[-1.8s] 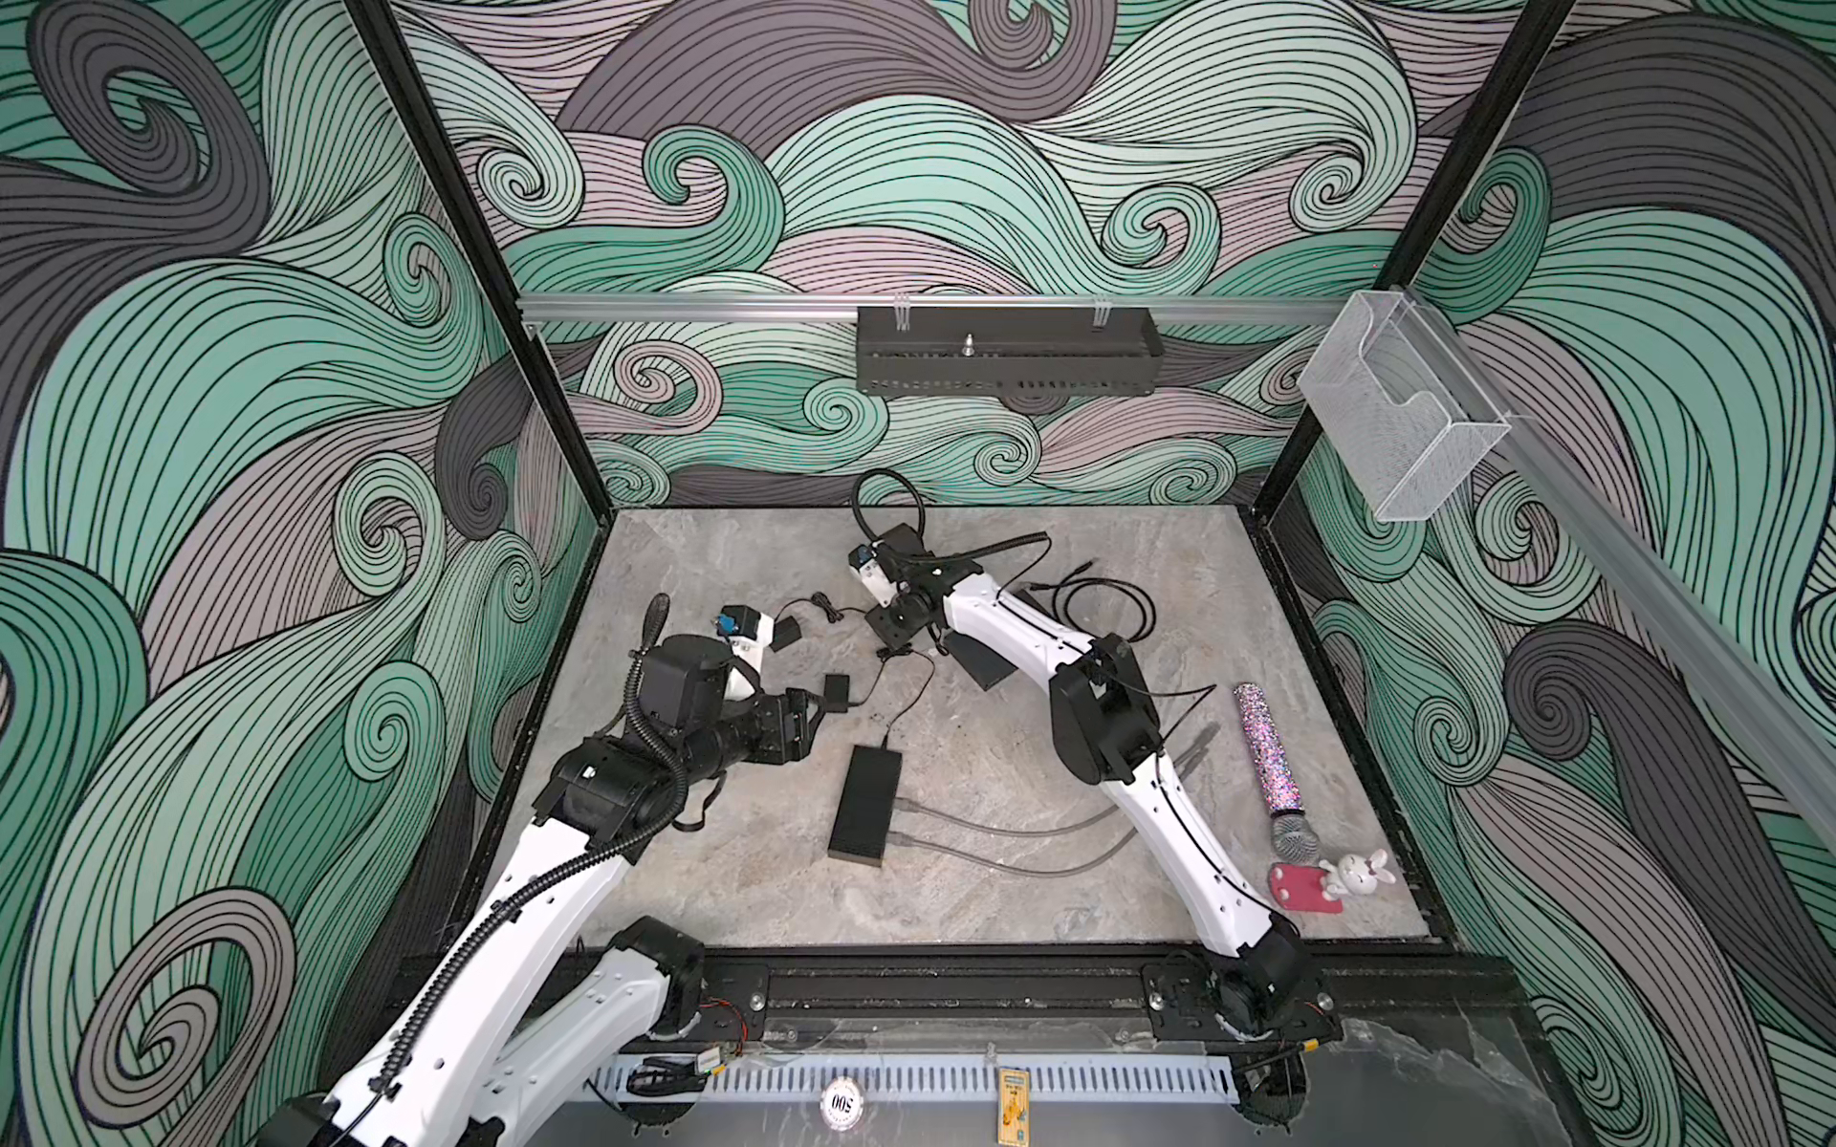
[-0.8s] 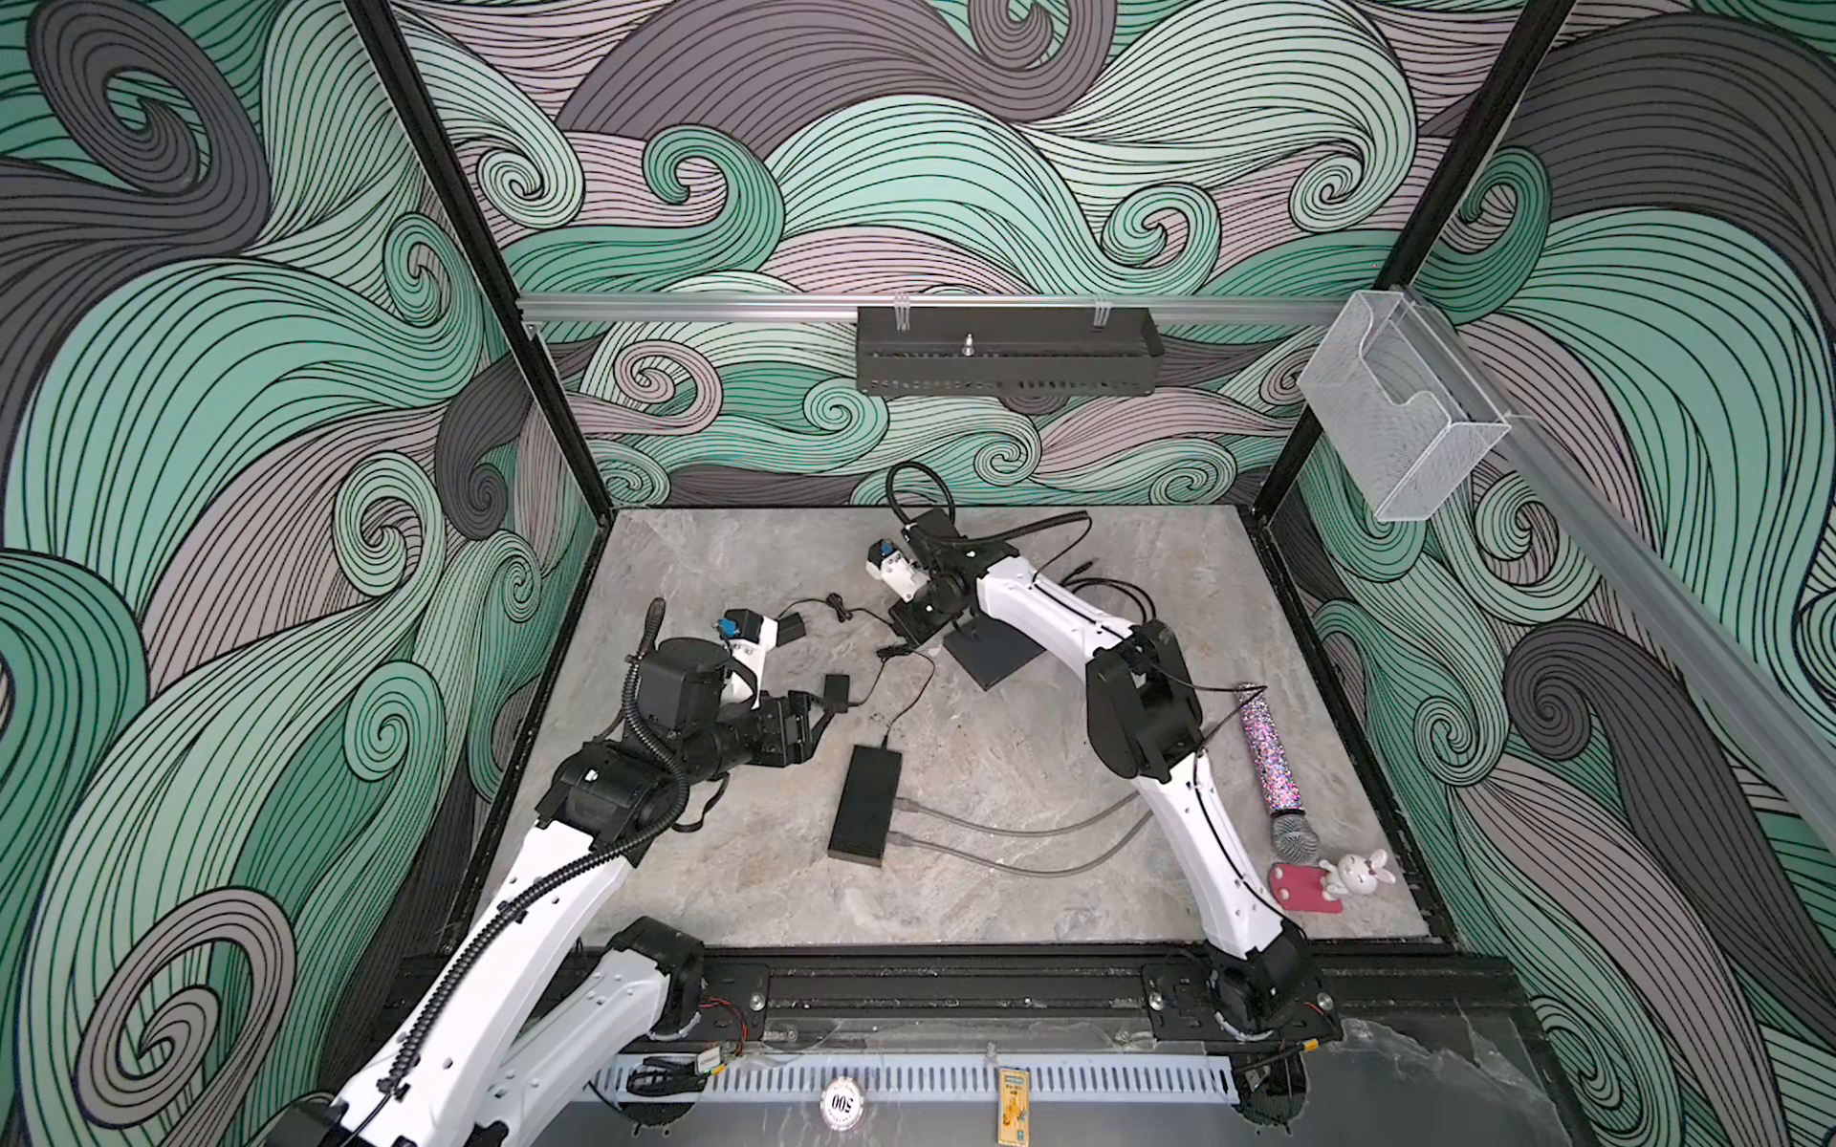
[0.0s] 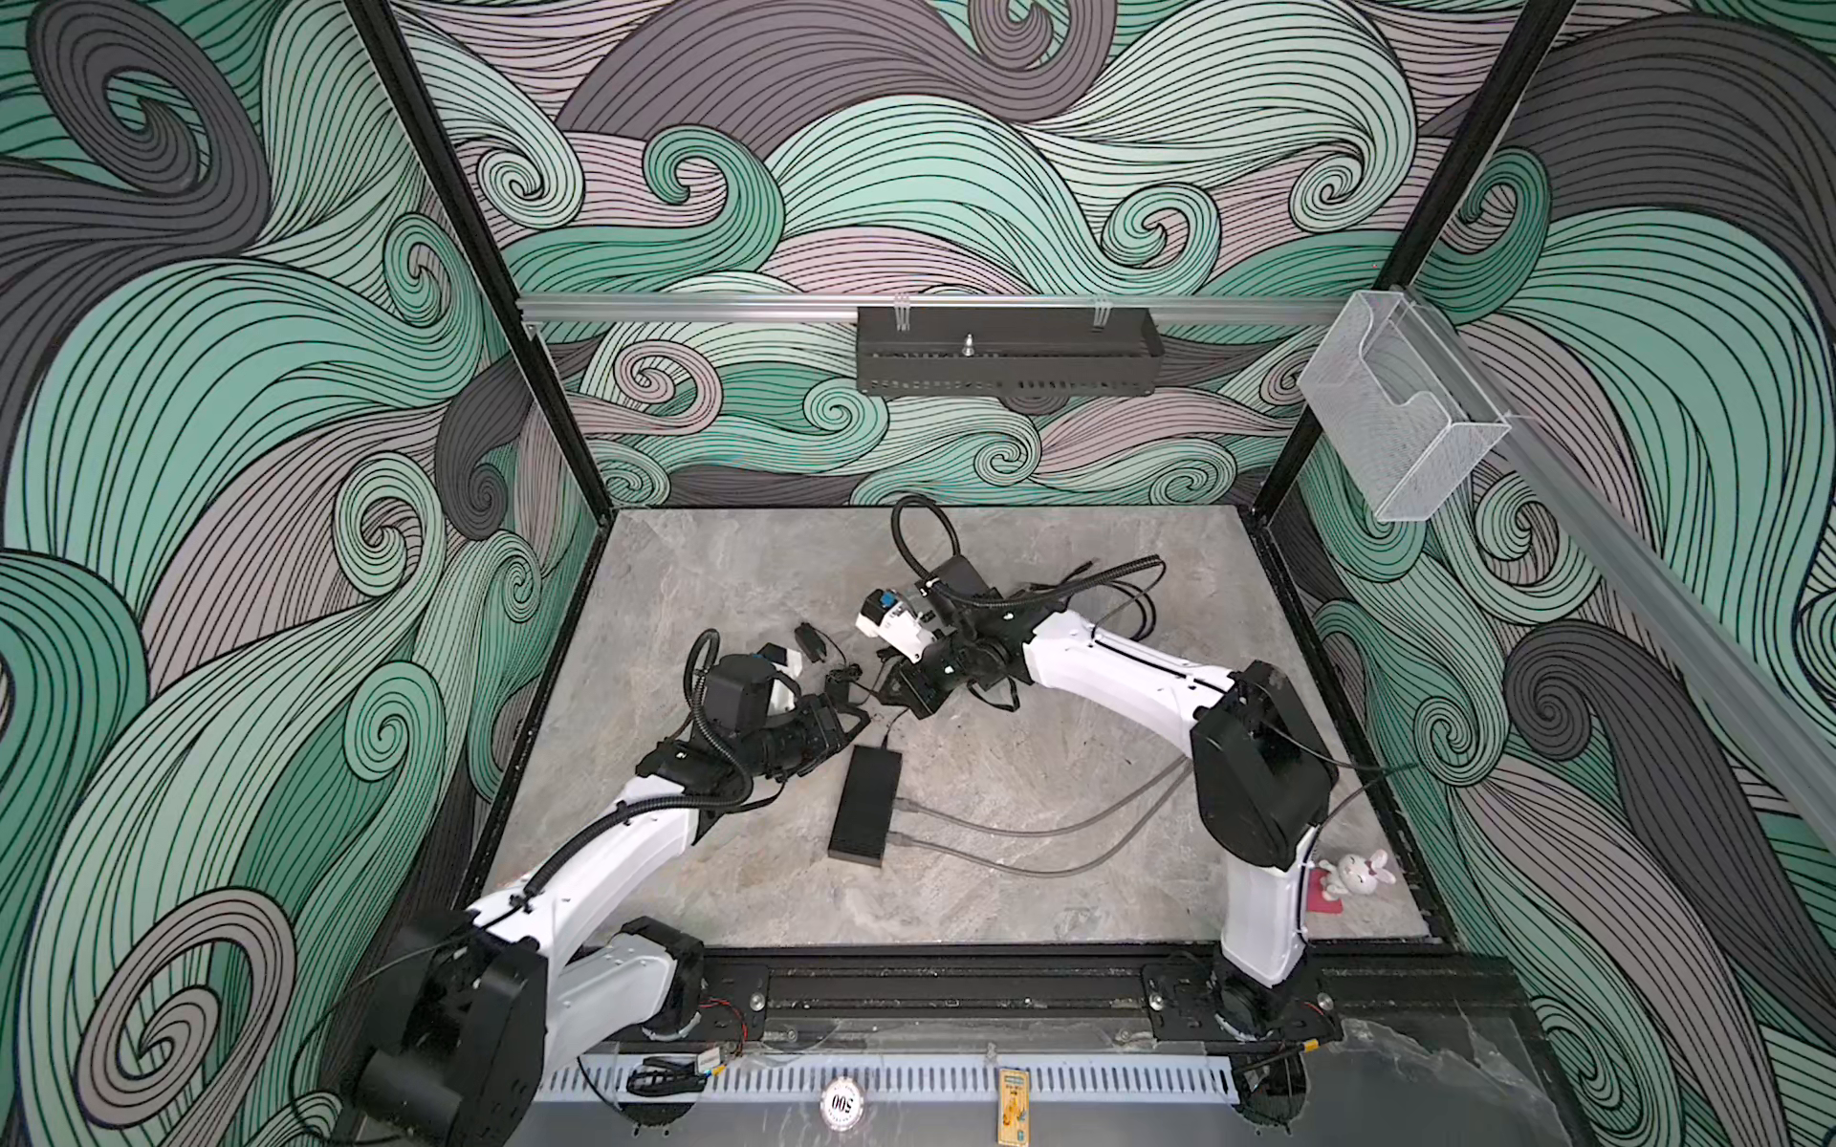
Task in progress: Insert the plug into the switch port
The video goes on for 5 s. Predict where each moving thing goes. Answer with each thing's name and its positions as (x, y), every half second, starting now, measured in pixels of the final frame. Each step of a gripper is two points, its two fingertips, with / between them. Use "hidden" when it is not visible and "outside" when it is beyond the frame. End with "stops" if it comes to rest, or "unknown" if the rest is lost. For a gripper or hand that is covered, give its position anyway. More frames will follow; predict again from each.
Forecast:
black power adapter with barrel plug: (812, 639) (815, 649) (818, 651) hidden (798, 832) (787, 826) hidden hidden hidden hidden hidden
black power adapter with thin cord: (835, 691) (835, 691) (835, 691) hidden (849, 728) stops
robot's left gripper: (843, 733)/(866, 716) (850, 722)/(872, 702) (843, 701)/(863, 683) (896, 720)/(907, 746) (876, 766)/(875, 815) (884, 786)/(880, 822) (822, 763)/(837, 811) (859, 812)/(864, 860) (883, 819)/(887, 854) (899, 832)/(900, 860) (901, 822)/(905, 870)
robot's right gripper: (881, 698)/(883, 696) (874, 711)/(876, 709) (877, 722)/(878, 719) (892, 736)/(893, 733) (910, 781)/(910, 778) (910, 797)/(910, 794) (876, 835)/(876, 832) (909, 867)/(909, 863) (916, 849)/(916, 845) stops

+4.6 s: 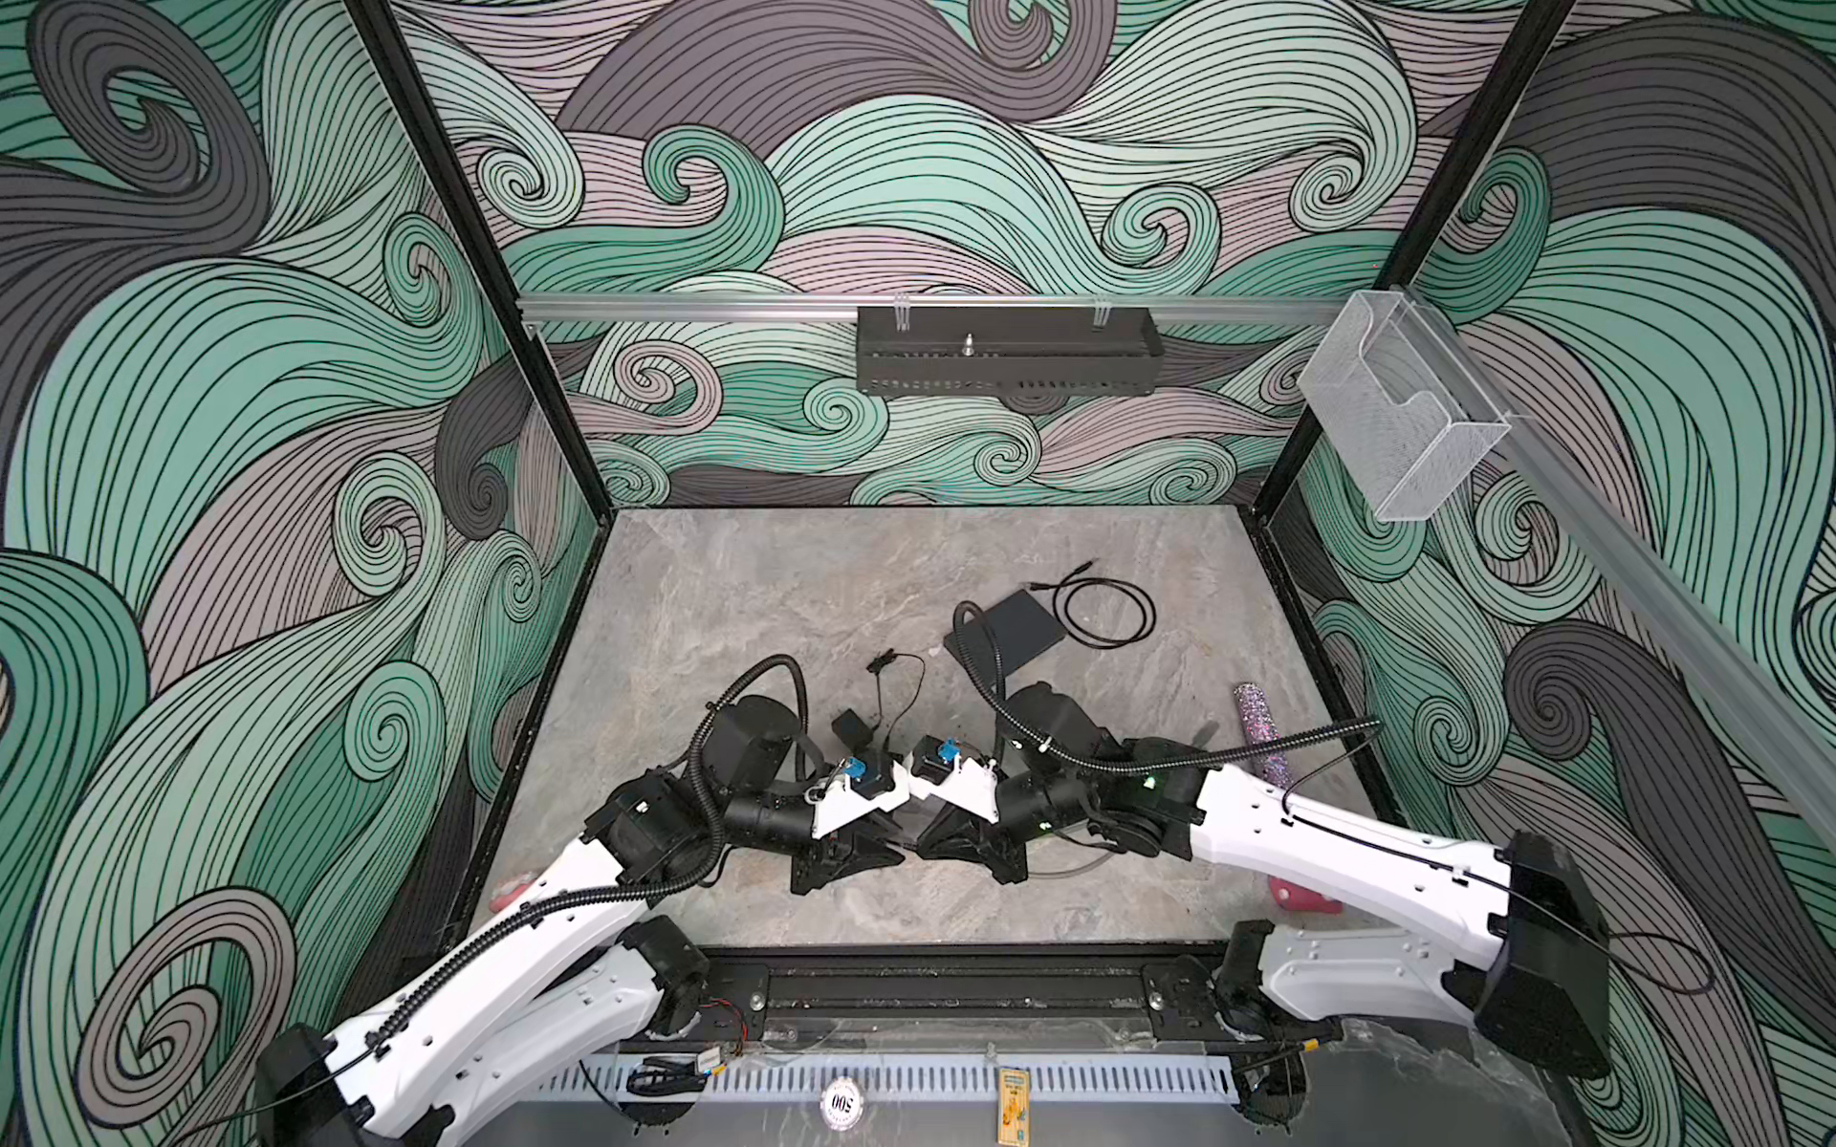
robot's left gripper: (900, 833)/(902, 860) (901, 820)/(905, 871) (887, 810)/(894, 867) (906, 836)/(907, 877) (912, 849)/(912, 866) (913, 847)/(913, 867) (916, 848)/(916, 862) (917, 851)/(917, 855) (899, 822)/(900, 825) (858, 773)/(860, 776) (850, 771)/(852, 774)
robot's right gripper: (920, 852)/(920, 848) (926, 859)/(926, 855) (935, 861)/(935, 857) (931, 861)/(931, 857) (928, 864)/(928, 860) (925, 862)/(925, 857) (923, 859)/(923, 855) (924, 856)/(924, 852) (956, 742)/(997, 700) (927, 591)/(992, 585) (991, 620)/(1050, 619)

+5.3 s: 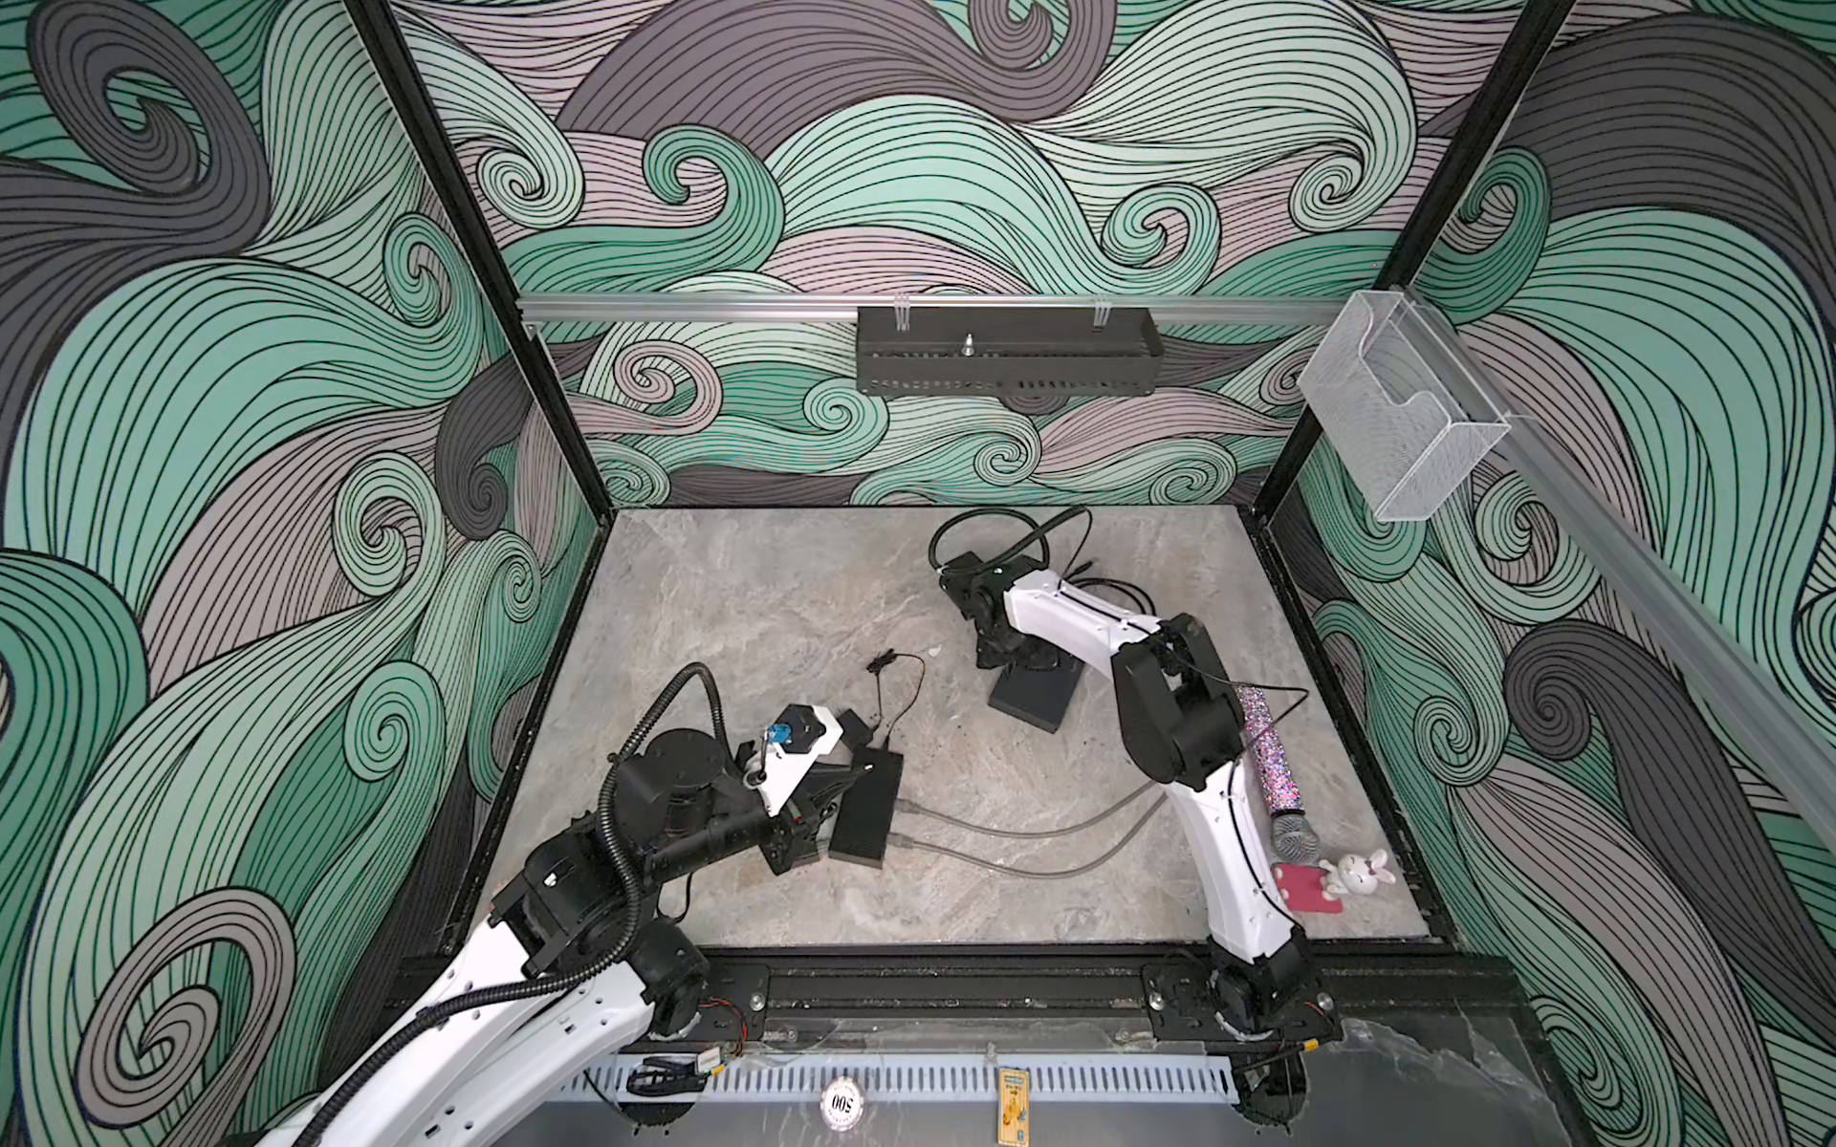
flat dark gray network switch: (1038, 677) (1056, 688) (1056, 687) (1033, 687) (998, 694) stops
black power adapter with barrel plug: (795, 849) (795, 849) (795, 849) (795, 848) (794, 805) (780, 654) hidden (757, 662) stops
black power adapter with thin cord: (849, 728) (849, 728) (849, 728) (849, 728) (849, 728) (849, 728) (849, 728) (849, 728) (842, 731) (788, 759) (720, 791)
robot's left gripper: (851, 773)/(853, 775) (852, 773)/(853, 776) (852, 775)/(853, 777) (838, 765)/(839, 767) (797, 675)/(799, 677) (817, 588)/(819, 590) (854, 634)/(855, 635) (773, 586)/(776, 586) (743, 562)/(746, 562) stops
robot's right gripper: (1013, 657)/(1074, 660) (1013, 705)/(1081, 712) (1060, 656)/(1113, 677) (1003, 660)/(1050, 674) (1018, 682)/(1073, 692) (1028, 693)/(1084, 698) (975, 740)/(1035, 725) (884, 709)/(918, 702) (845, 722)/(875, 712) (795, 753)/(823, 743) (719, 809)/(747, 800)

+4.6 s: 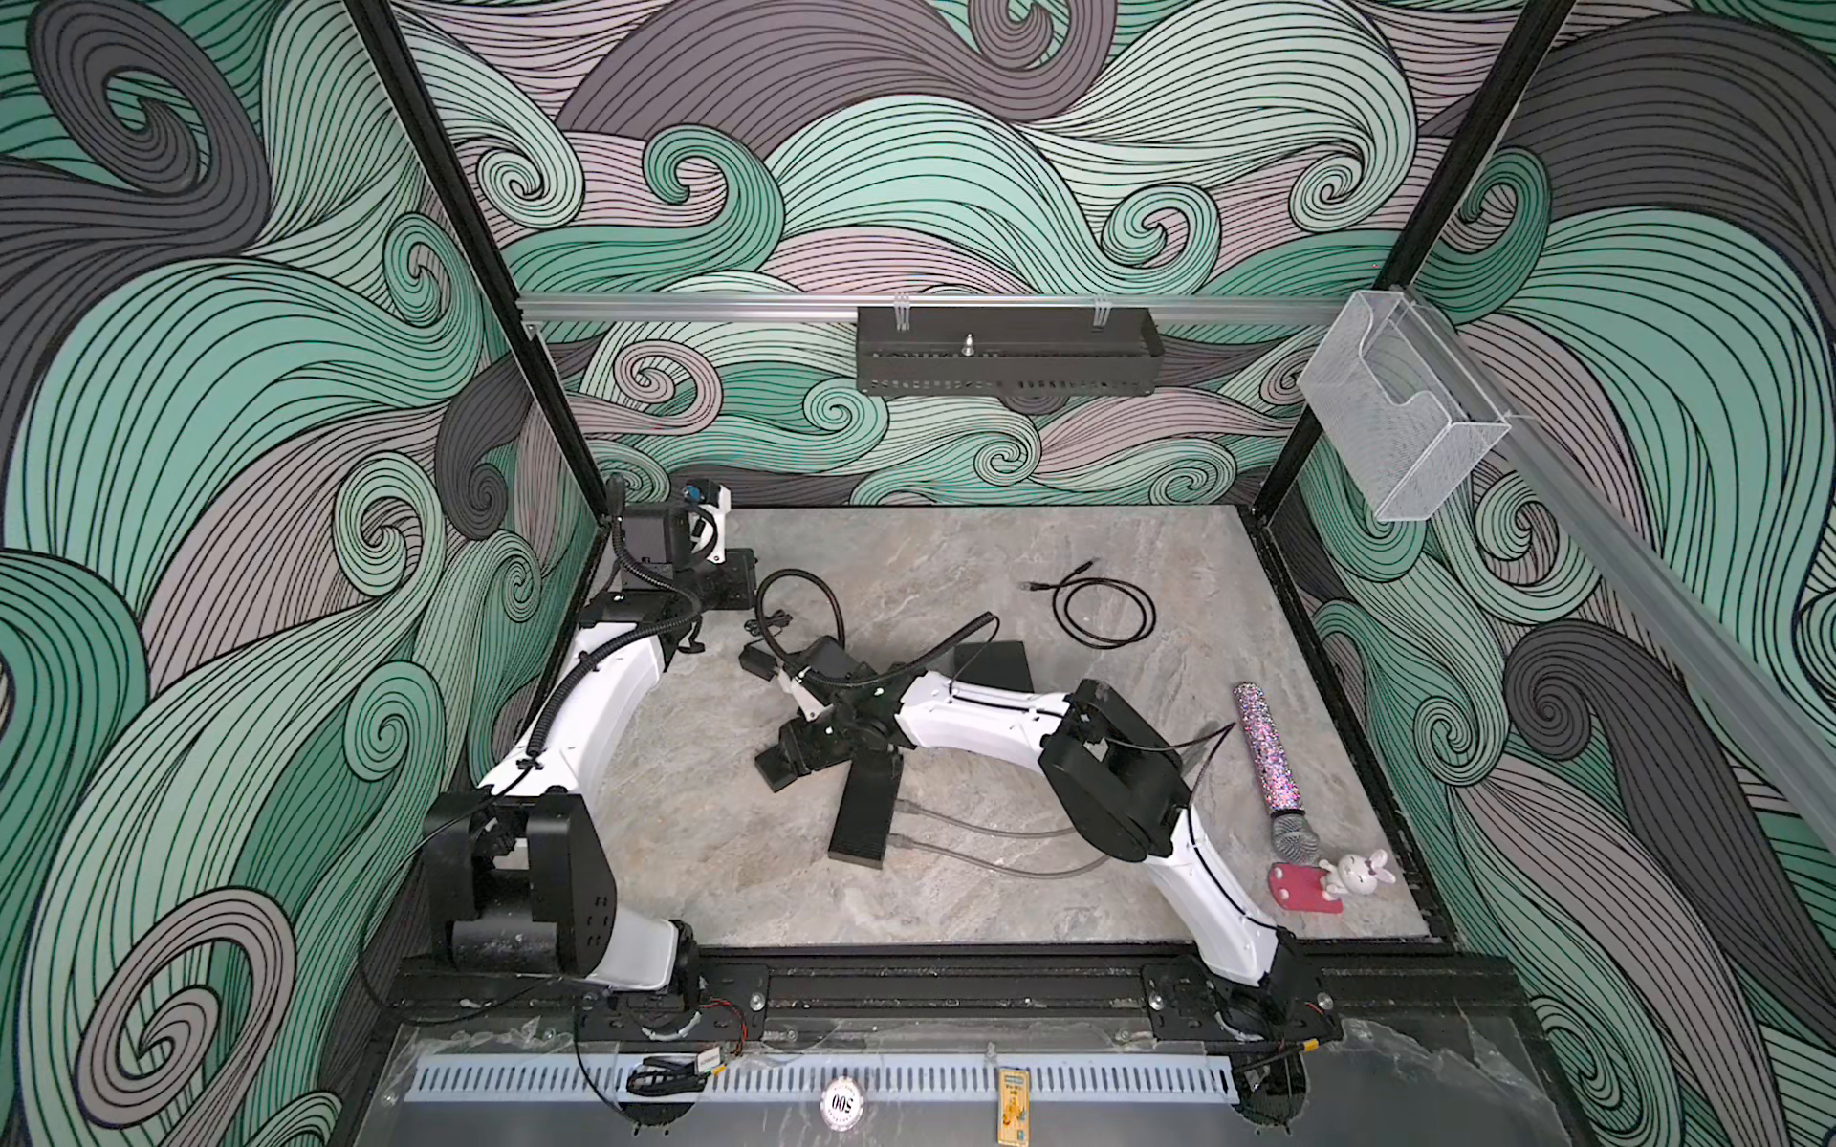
black power adapter with barrel plug: (757, 662) (757, 662) (757, 662) (757, 662) (757, 662) (757, 662) (757, 662) (757, 662) (793, 672) hidden hidden
black power adapter with thin cord: (775, 766) (706, 797) stops
robot's left gripper: (745, 563)/(747, 563) (742, 562)/(744, 562) (749, 560)/(751, 560) (764, 561)/(765, 560) (791, 568)/(793, 568) (794, 572)/(796, 572) (802, 577)/(804, 578) (809, 584)/(811, 584) (865, 602)/(867, 603) (943, 683)/(944, 684) (945, 739)/(946, 740)
robot's right gripper: (779, 763)/(808, 753) (708, 819)/(736, 811) (847, 709)/(882, 706) (933, 714)/(956, 713) (947, 729)/(972, 727) (938, 728)/(964, 726) (938, 725)/(965, 723) (930, 732)/(967, 731) (984, 686)/(1020, 688) (1039, 690)/(1071, 701) (1042, 685)/(1069, 697)

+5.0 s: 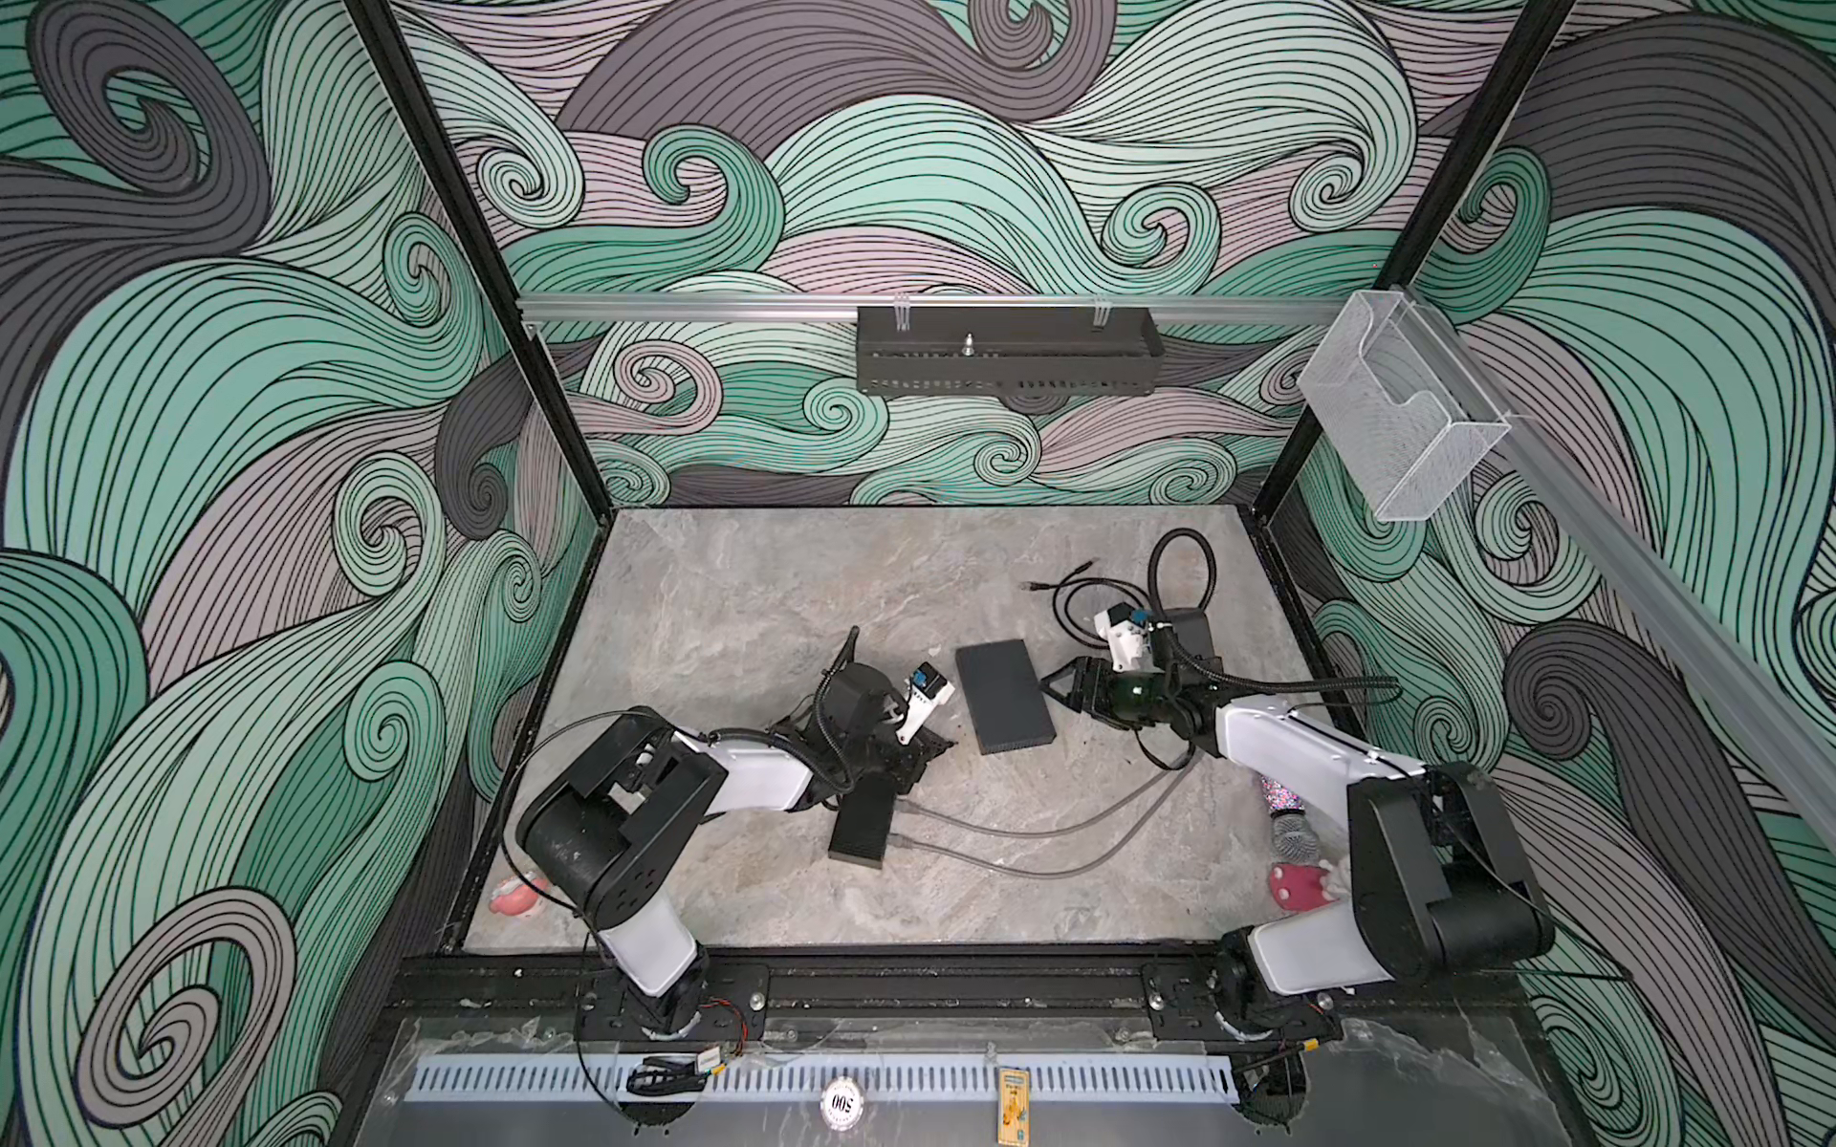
robot's left gripper: (941, 743)/(942, 744) (954, 727)/(954, 729) (948, 747)/(948, 749) (947, 769)/(947, 772) (950, 788)/(949, 791) (950, 789)/(949, 791) (953, 790)/(953, 793) (958, 723)/(955, 805) (944, 588)/(964, 672) (906, 746)/(900, 787) (930, 768)/(919, 807)
robot's right gripper: (1042, 685)/(1069, 697) (1046, 671)/(1073, 679) (1004, 712)/(1018, 714) (997, 775)/(1005, 752) (975, 813)/(980, 781) (967, 811)/(970, 785) (965, 803)/(966, 795) (976, 792)/(976, 790) (997, 779)/(997, 777) (985, 809)/(985, 807) (966, 810)/(966, 808)

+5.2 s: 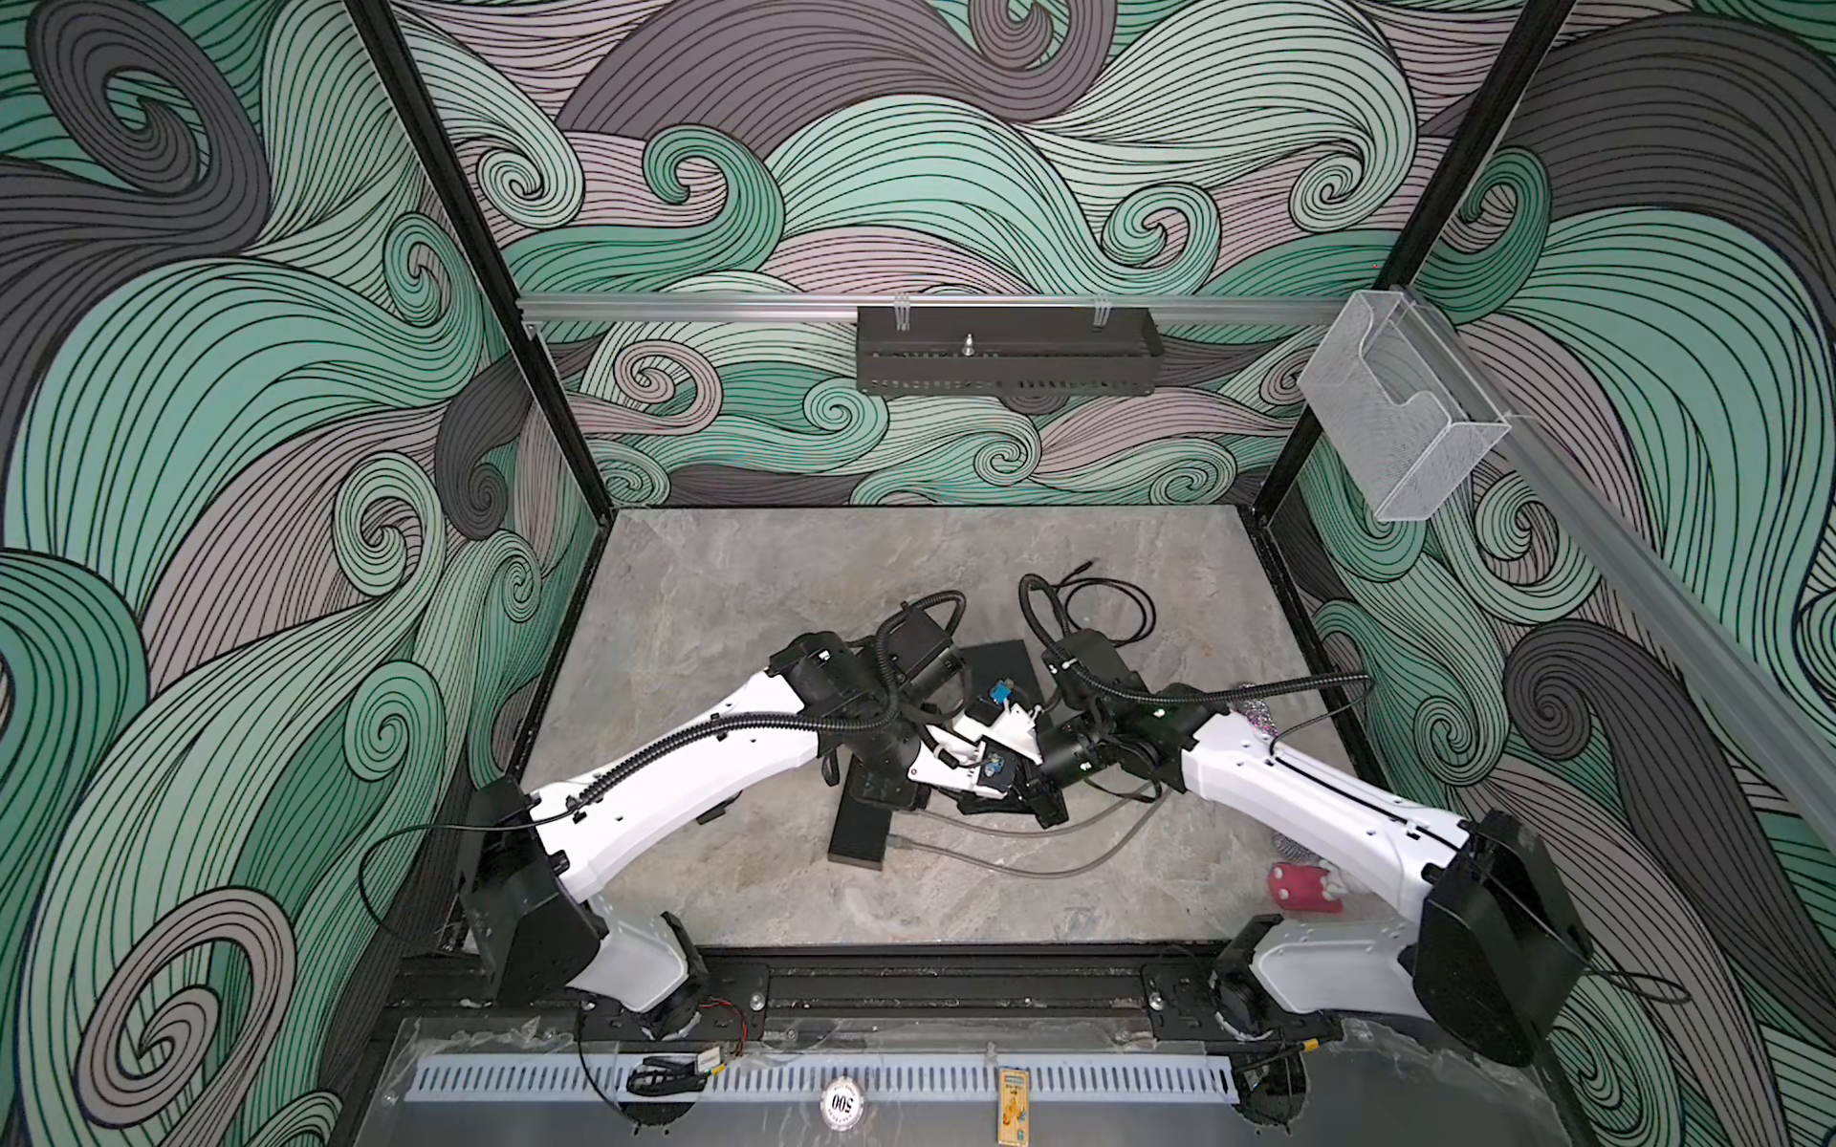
black power adapter with barrel plug: hidden (907, 798) (911, 800) (915, 803) (905, 747) (886, 674) hidden hidden (835, 625) (844, 640) (847, 641)
robot's left gripper: (934, 768)/(925, 803) (940, 776)/(934, 793) (941, 776)/(935, 791) (939, 781)/(937, 785) (901, 765)/(901, 768) (864, 534)/(865, 537) (859, 521)/(860, 524) (883, 621)/(885, 623) (927, 697)/(928, 700) (929, 744)/(929, 747) (933, 743)/(934, 746)
robot's right gripper: (960, 808)/(960, 806) (956, 807)/(956, 805) (953, 800)/(953, 798) (953, 801)/(953, 793) (1036, 709)/(1086, 690) (1068, 680)/(1127, 685) (1051, 676)/(1111, 683) (1050, 690)/(1111, 695) stops

